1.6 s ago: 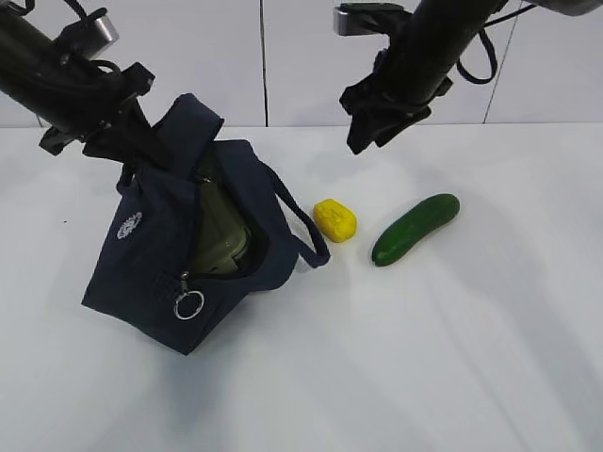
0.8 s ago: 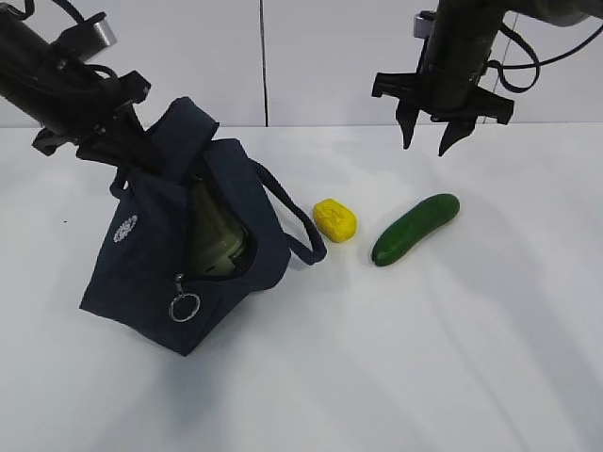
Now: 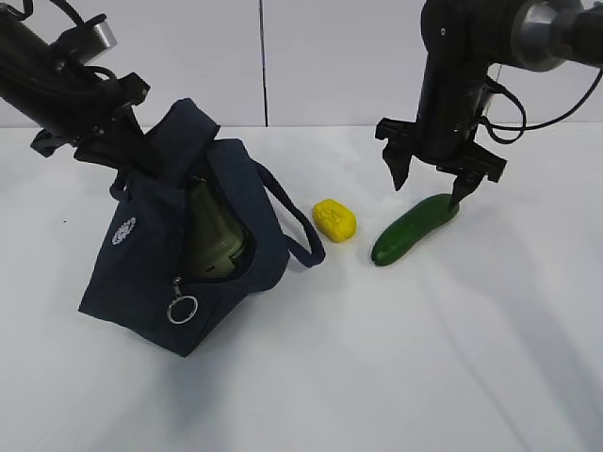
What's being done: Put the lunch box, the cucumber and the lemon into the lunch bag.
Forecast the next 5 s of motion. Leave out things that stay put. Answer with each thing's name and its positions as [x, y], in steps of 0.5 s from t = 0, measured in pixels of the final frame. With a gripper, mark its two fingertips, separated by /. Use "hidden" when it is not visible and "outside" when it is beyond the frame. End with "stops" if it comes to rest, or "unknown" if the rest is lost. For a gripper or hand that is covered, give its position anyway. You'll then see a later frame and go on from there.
green cucumber: [415, 228] [415, 228] [415, 228] [415, 228] [415, 228] [415, 228] [412, 215] [388, 173] [328, 121] [279, 110] [263, 118]
robot's left gripper: [168, 175]/[169, 174] [168, 175]/[169, 175] [168, 175]/[169, 175] [168, 175]/[169, 175] [169, 175]/[170, 174] [169, 174]/[170, 174] [169, 174]/[170, 174] [170, 174]/[171, 173] [184, 162]/[185, 161] [196, 149]/[197, 149] [197, 149]/[197, 149]
robot's right gripper: [399, 190]/[446, 207] [410, 199]/[455, 218] [396, 216]/[438, 236] [391, 216]/[431, 237] [391, 217]/[431, 237] [398, 220]/[425, 234] [401, 222]/[422, 233] [386, 155]/[408, 164] [309, 117]/[330, 127] [270, 88]/[288, 103] [253, 104]/[276, 115]

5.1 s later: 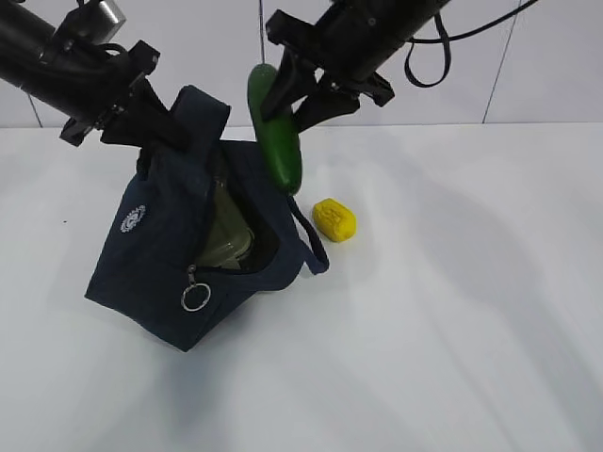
green cucumber: [275, 129] [259, 167] [238, 202] [227, 192] [226, 184] hidden hidden hidden hidden hidden hidden
robot's left gripper: [197, 149]/[197, 149] [198, 147]/[199, 146] [203, 141]/[204, 140] [204, 140]/[205, 140] [206, 141]/[206, 140] [205, 141]/[206, 140] [205, 141]/[205, 140] [198, 149]/[199, 149] stops
robot's right gripper: [262, 118]/[285, 128] [251, 157]/[274, 169] [224, 190]/[247, 202] [205, 174]/[226, 187] [206, 159]/[227, 171] [202, 157]/[232, 174] [247, 126]/[280, 131] [314, 125]/[346, 118] [328, 180]/[361, 169] [316, 204]/[354, 191] [311, 212]/[348, 199]

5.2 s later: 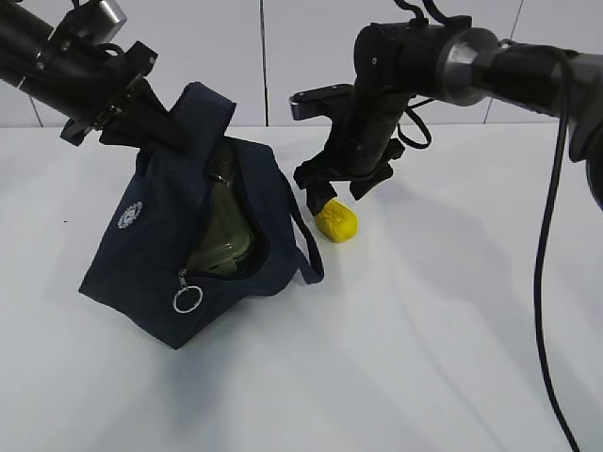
yellow lemon: [334, 220] [334, 220] [336, 222] [339, 225] [336, 195] [307, 139] [264, 138] [242, 168] [231, 171] [228, 167] hidden
robot's right gripper: [311, 213]/[346, 200] [312, 230]/[346, 216] [312, 231]/[345, 218] [317, 229]/[341, 220] [321, 213]/[346, 205] [286, 133]/[316, 134] [241, 140]/[272, 149] [206, 148]/[235, 162] [207, 162]/[235, 174] [200, 156]/[230, 167] [201, 160]/[232, 171]

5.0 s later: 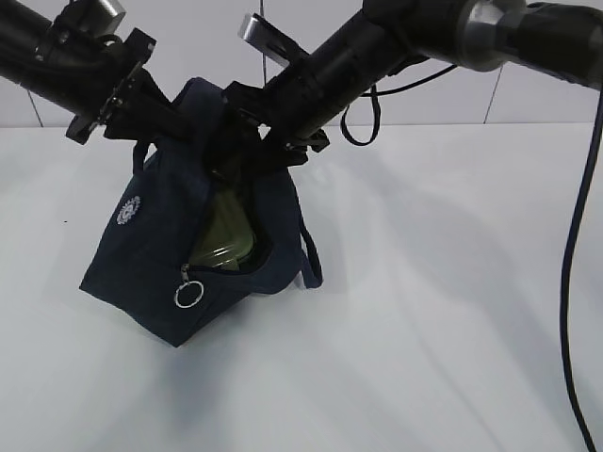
navy lunch bag: [195, 219] [193, 221] [192, 221] [192, 221] [192, 221] [192, 221] [192, 221] [203, 215] [234, 207] [280, 196] [327, 185]
robot's left gripper: [204, 143]/[205, 143] [200, 149]/[200, 149] [199, 150]/[200, 149] [199, 150]/[200, 150] [199, 151]/[200, 150] [199, 151]/[200, 150] [199, 151]/[199, 150] [199, 151]/[199, 150] [238, 151]/[238, 151] [326, 157]/[327, 156] [342, 119]/[343, 119]
robot's right gripper: [203, 164]/[234, 174] [237, 130]/[267, 141] [279, 126]/[310, 138] [275, 151]/[304, 166] [267, 195]/[291, 210] [266, 198]/[280, 208] [266, 212]/[275, 219] [270, 204]/[270, 204] [306, 168]/[306, 168] [380, 131]/[380, 131] [392, 118]/[392, 118]

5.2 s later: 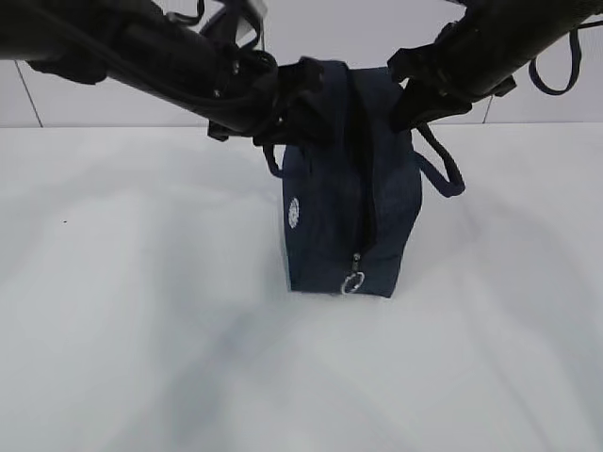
navy lunch bag: [350, 180] [367, 199] [361, 193] [349, 186] [337, 181] [339, 184] [341, 185] [343, 186] stops
yellow lemon: hidden [342, 188] hidden hidden hidden hidden hidden hidden [324, 183] stops
robot's left gripper: [341, 143]/[342, 143] [330, 174]/[331, 173] [324, 168]/[325, 168] [315, 147]/[315, 146] [308, 145]/[309, 145] [309, 148]/[310, 148] [311, 150]/[311, 150] stops
robot's right gripper: [388, 125]/[388, 125] [379, 139]/[379, 139] [373, 133]/[373, 133] [362, 124]/[363, 124] [362, 124]/[362, 124] [353, 121]/[364, 123] [370, 112]/[388, 110] [383, 103]/[412, 96] [464, 39]/[500, 26] [528, 52]/[572, 39] [523, 207]/[560, 170]

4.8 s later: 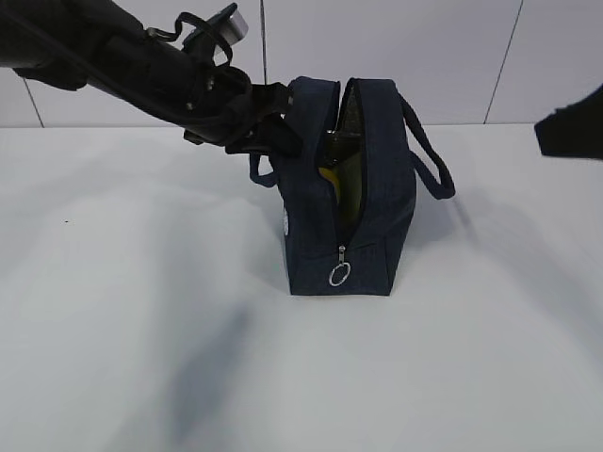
robot's right gripper: [540, 144]/[583, 120] [490, 294]/[522, 254] [423, 329]/[447, 276] [391, 341]/[411, 290] [352, 358]/[360, 303] [350, 320]/[361, 276] [335, 309]/[347, 271] [325, 305]/[337, 269] [314, 298]/[327, 264] [313, 284]/[324, 258] [317, 282]/[326, 261]

